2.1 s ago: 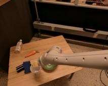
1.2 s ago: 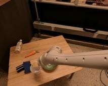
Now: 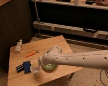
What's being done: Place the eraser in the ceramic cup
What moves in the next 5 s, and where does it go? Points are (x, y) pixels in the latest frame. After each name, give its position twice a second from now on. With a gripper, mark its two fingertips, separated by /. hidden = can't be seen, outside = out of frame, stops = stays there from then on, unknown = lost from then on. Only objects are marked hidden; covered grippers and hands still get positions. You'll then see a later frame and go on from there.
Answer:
robot's right gripper: (32, 65)/(42, 60) (30, 61)/(38, 54) (27, 55)/(33, 48) (27, 54)/(33, 47) (27, 54)/(33, 47) (27, 54)/(33, 47) (20, 55)/(23, 47) (19, 55)/(22, 46) (19, 59)/(20, 50) (19, 61)/(18, 52) (17, 61)/(15, 53)

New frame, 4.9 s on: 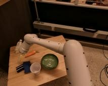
black and white striped eraser: (24, 67) (24, 67) (24, 67) (24, 67) (24, 67) (24, 67) (24, 67) (24, 67) (22, 65) (19, 63) (19, 61)
blue sponge: (27, 67) (27, 67) (27, 67) (27, 67) (27, 67) (27, 67) (27, 67) (27, 67) (26, 67) (24, 68) (24, 67)
robot's right gripper: (18, 61)/(15, 53) (17, 63)/(14, 55) (17, 66)/(13, 59) (17, 69)/(14, 61) (17, 69)/(14, 61) (19, 71)/(14, 64) (20, 73)/(15, 66) (21, 73)/(16, 67) (18, 71)/(18, 70) (13, 68)/(13, 67) (13, 61)/(12, 60)

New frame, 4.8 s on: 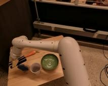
black and white striped eraser: (18, 62) (22, 61) (26, 60) (25, 58) (28, 59) (25, 56) (25, 57) (25, 59) (27, 63) (29, 66) (31, 67)
blue sponge: (23, 68) (25, 66) (27, 64) (27, 64) (27, 64) (27, 64) (27, 64) (27, 64) hidden hidden (27, 64)
robot's right gripper: (10, 63)/(10, 63) (19, 60)/(19, 59) (20, 59)/(20, 58) (20, 57)/(19, 56) (24, 56)/(24, 56) (21, 53)/(21, 52) (21, 54)/(21, 53) (21, 55)/(21, 54) (23, 60)/(23, 59) (25, 62)/(26, 61) (27, 65)/(27, 62)

